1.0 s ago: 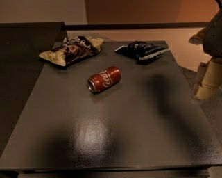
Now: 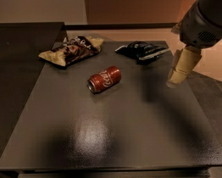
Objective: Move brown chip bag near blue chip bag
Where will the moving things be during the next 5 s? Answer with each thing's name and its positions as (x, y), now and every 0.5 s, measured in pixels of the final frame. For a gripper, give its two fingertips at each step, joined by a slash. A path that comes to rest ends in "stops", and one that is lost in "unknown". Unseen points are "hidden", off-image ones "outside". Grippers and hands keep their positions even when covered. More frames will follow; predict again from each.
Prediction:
robot gripper: (171, 86)/(170, 79) (150, 71)/(149, 66) (134, 63)/(134, 58) (121, 58)/(121, 53) (109, 53)/(110, 49) (100, 51)/(101, 47) (93, 47)/(95, 44) (90, 48)/(92, 45) (90, 49)/(91, 46) (90, 51)/(91, 47) (92, 54)/(92, 49)

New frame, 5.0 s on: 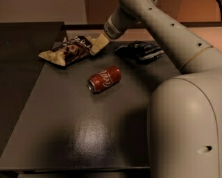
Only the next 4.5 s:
brown chip bag: (72, 51) (72, 51) (72, 51) (73, 49) (80, 47) (87, 45) (96, 45) (104, 45) (109, 47) (108, 50)
robot gripper: (92, 54)/(92, 49) (92, 54)/(91, 49) (93, 53)/(92, 50) (96, 50)/(95, 48) (102, 45)/(101, 43) (109, 40)/(108, 38) (117, 38)/(116, 35) (126, 38)/(125, 36) (132, 40)/(131, 38) (131, 43)/(129, 39)

